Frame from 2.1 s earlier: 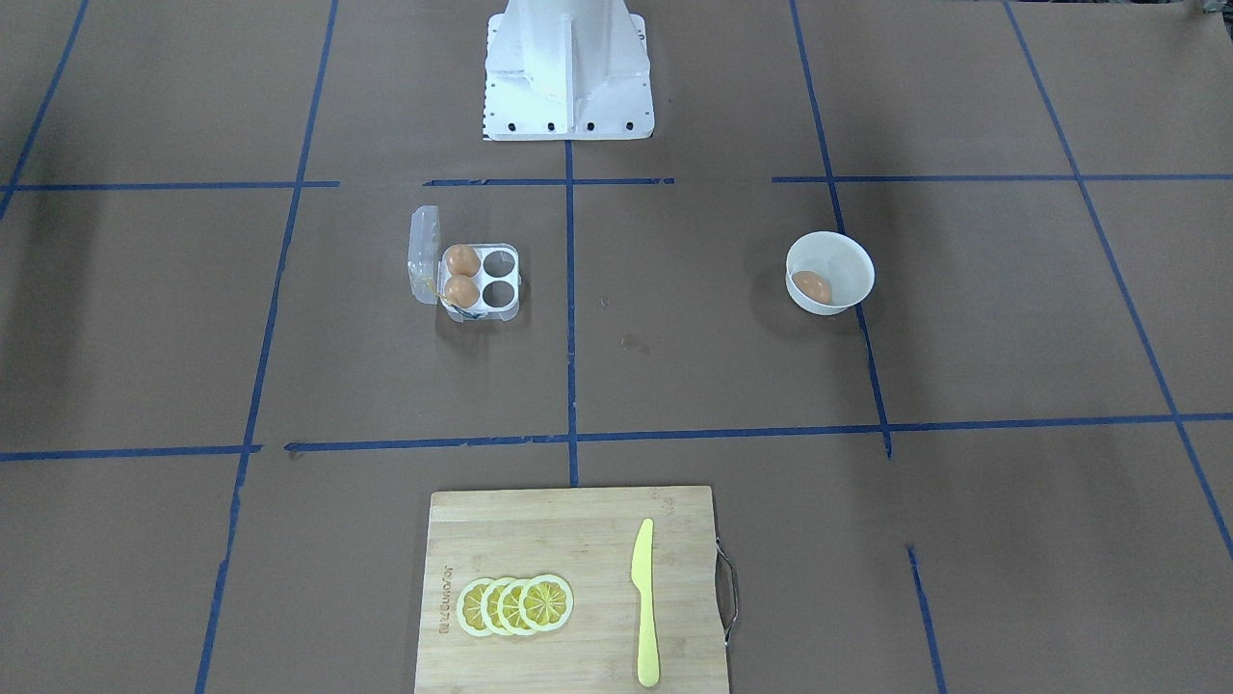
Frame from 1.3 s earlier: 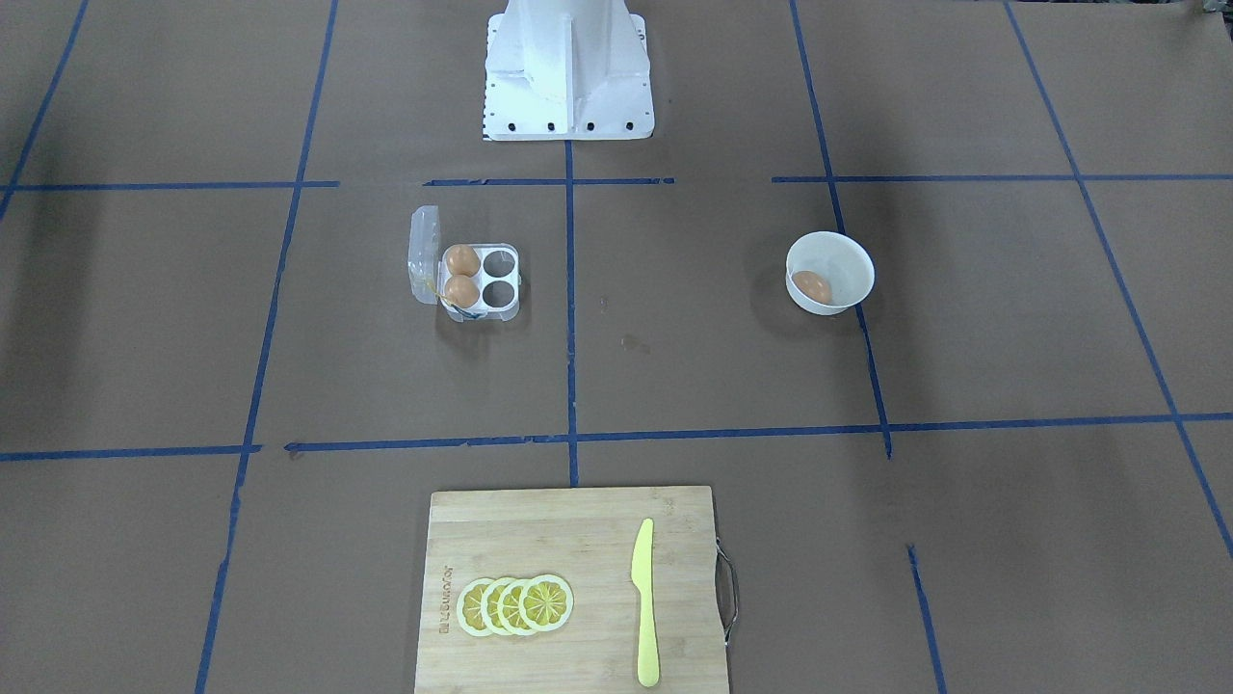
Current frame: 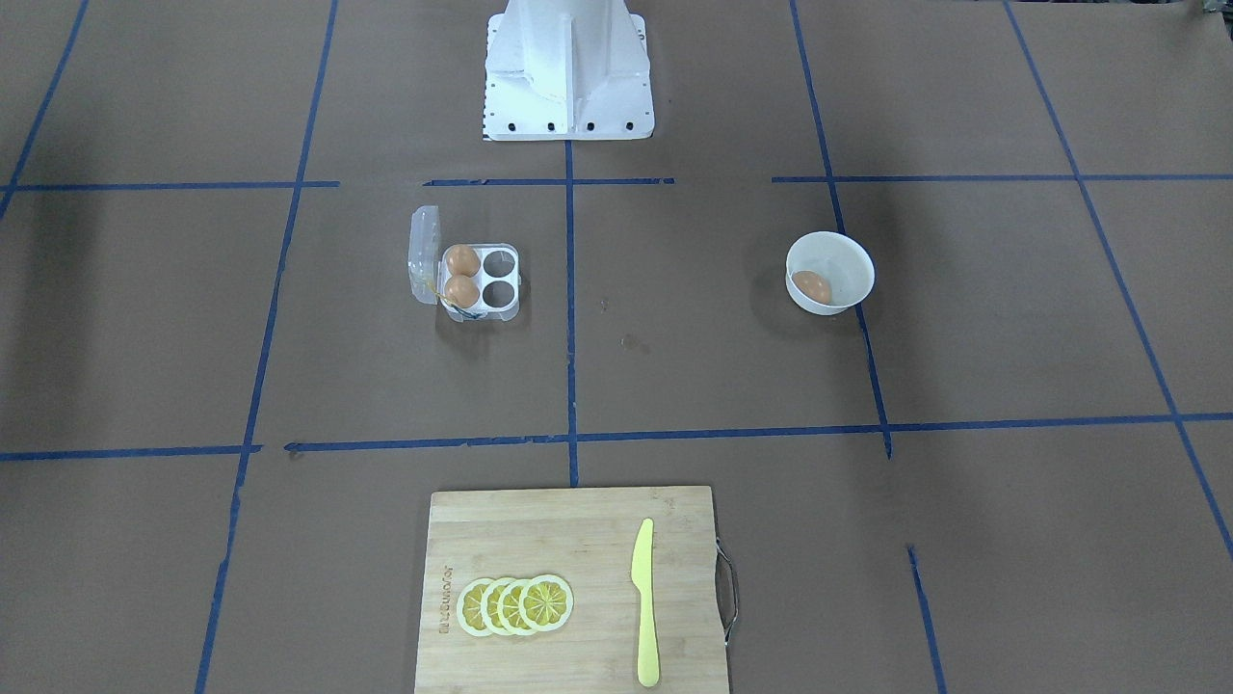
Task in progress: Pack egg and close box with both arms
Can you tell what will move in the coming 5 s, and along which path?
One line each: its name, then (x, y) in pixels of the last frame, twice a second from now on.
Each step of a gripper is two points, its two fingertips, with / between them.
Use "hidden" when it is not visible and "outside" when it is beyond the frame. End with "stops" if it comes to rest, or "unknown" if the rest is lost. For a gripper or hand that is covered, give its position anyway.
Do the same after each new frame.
robot's left gripper: outside outside outside/(1193, 271) (1140, 272)/(1063, 246) (971, 268)/(911, 254) (892, 269)/(853, 267) (864, 283)/(836, 289) (849, 282)/(820, 288) (839, 290)/(809, 297) (840, 290)/(808, 297) (832, 285)/(800, 292)

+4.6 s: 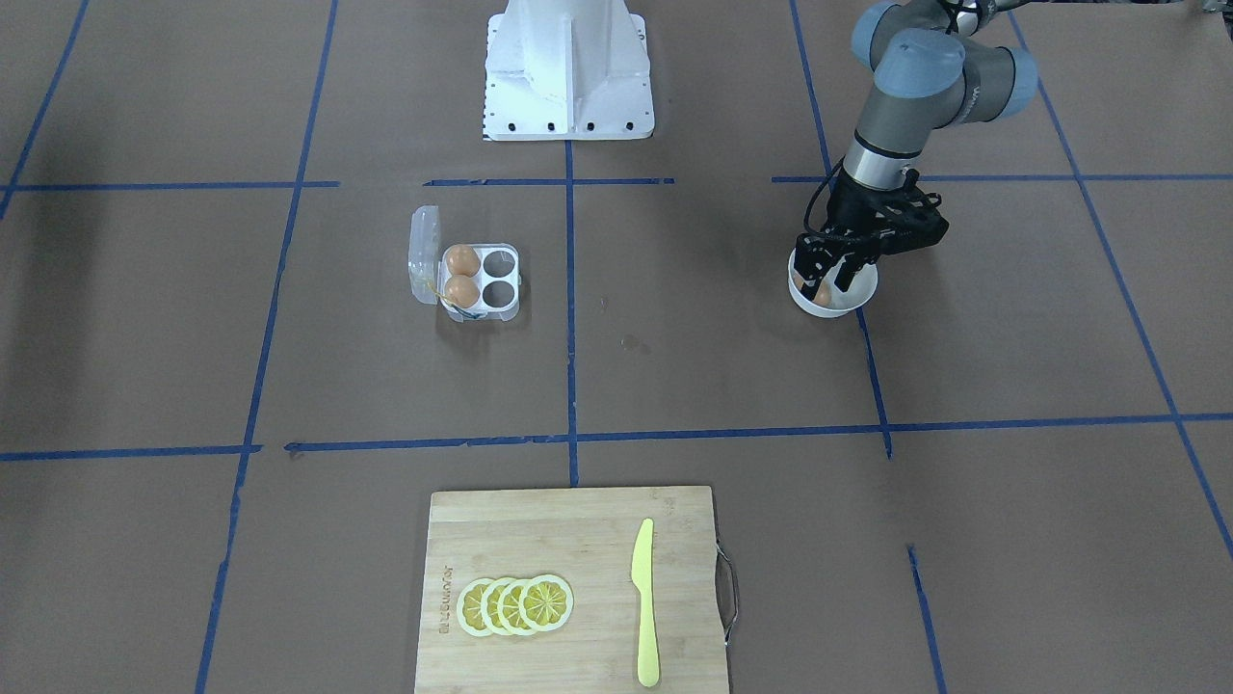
brown egg: (817, 291) (819, 290) (821, 290) (823, 291) (823, 291) (826, 291) (811, 287) (788, 282) (747, 278) (631, 278) (554, 258)
robot's left gripper: (839, 290)/(808, 297) (831, 284)/(799, 291) (832, 284)/(801, 291) (834, 285)/(803, 291) (833, 285)/(803, 291) (831, 286)/(805, 291) (835, 282)/(809, 287) (837, 267)/(810, 270) (751, 278)/(721, 274) (645, 285)/(612, 270) (560, 260)/(531, 234)

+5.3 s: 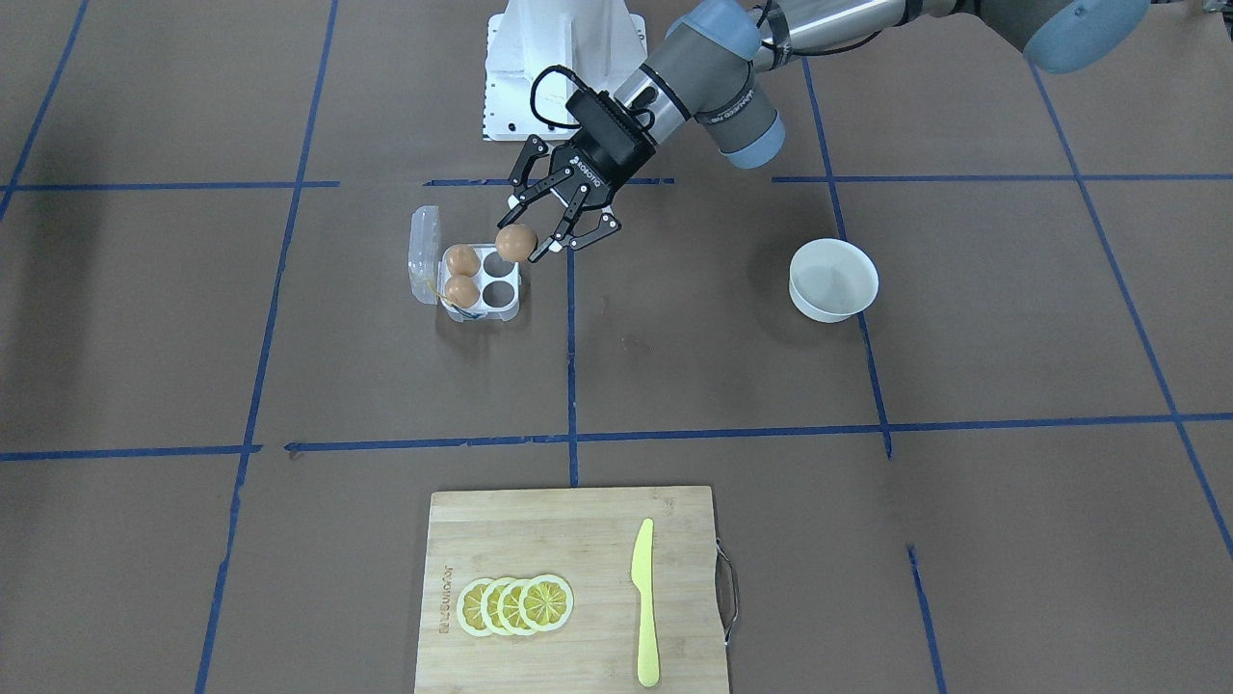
brown egg: (514, 243) (509, 247) (504, 250) (499, 254) (495, 254) (491, 253) (487, 252) (488, 251) (493, 255) stops
robot's left gripper: (532, 258)/(505, 229) (518, 260)/(496, 232) (522, 266)/(501, 240) (512, 269)/(491, 243) (503, 267)/(483, 242) (499, 268)/(479, 242) (499, 267)/(479, 242) (498, 264)/(479, 239) (498, 263)/(477, 236) (501, 263)/(475, 230) (497, 258)/(469, 221)

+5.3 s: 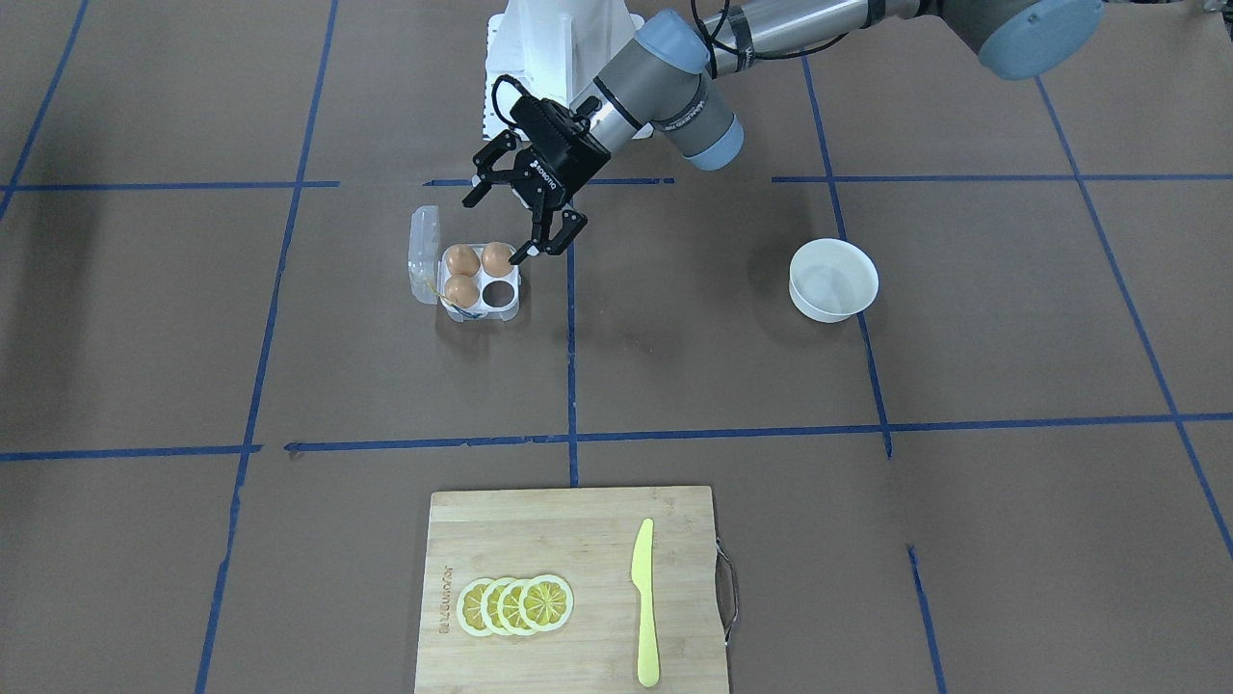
robot's left gripper: (508, 260)/(467, 208) (592, 271)/(537, 225) (805, 315)/(729, 282) (1152, 334)/(1053, 302) outside outside stops
robot's right gripper: outside outside outside outside outside (70, 254)/outside (248, 263)/(176, 267) (391, 251)/(325, 256) (521, 236)/(456, 242) (480, 241)/(407, 243) (343, 257)/(255, 263)

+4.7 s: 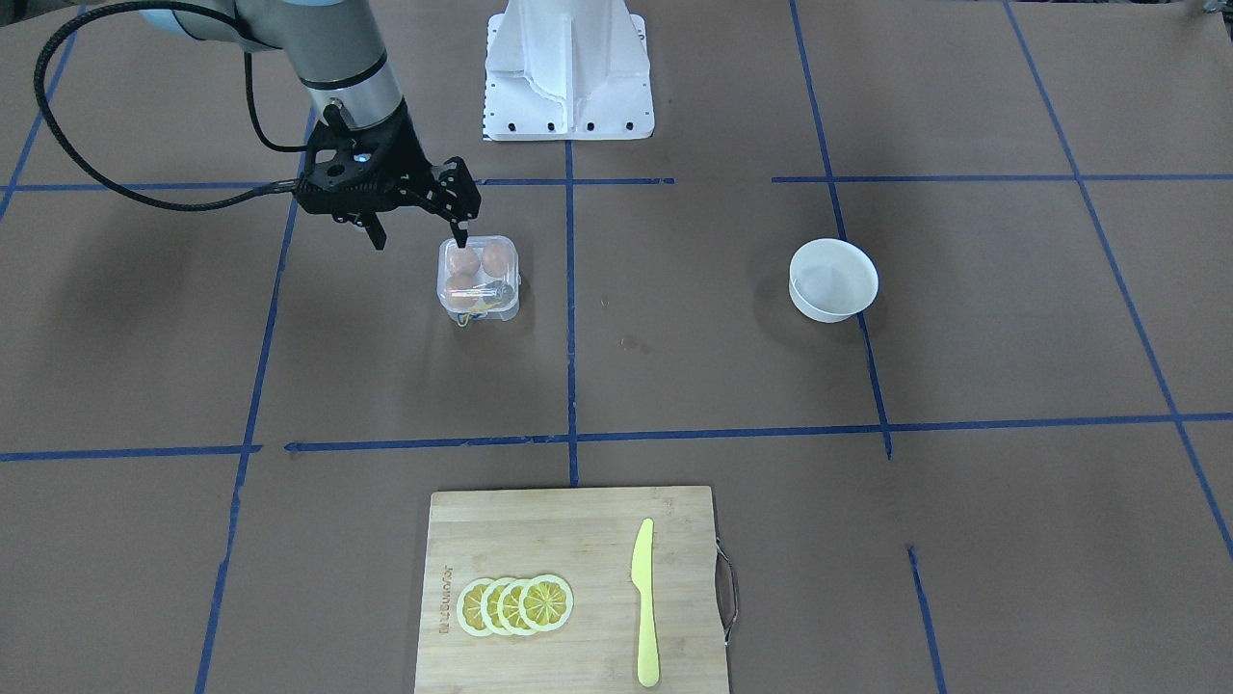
robot's right gripper: (433, 244)/(354, 247) (208, 272)/(111, 286) outside outside outside outside outside stops

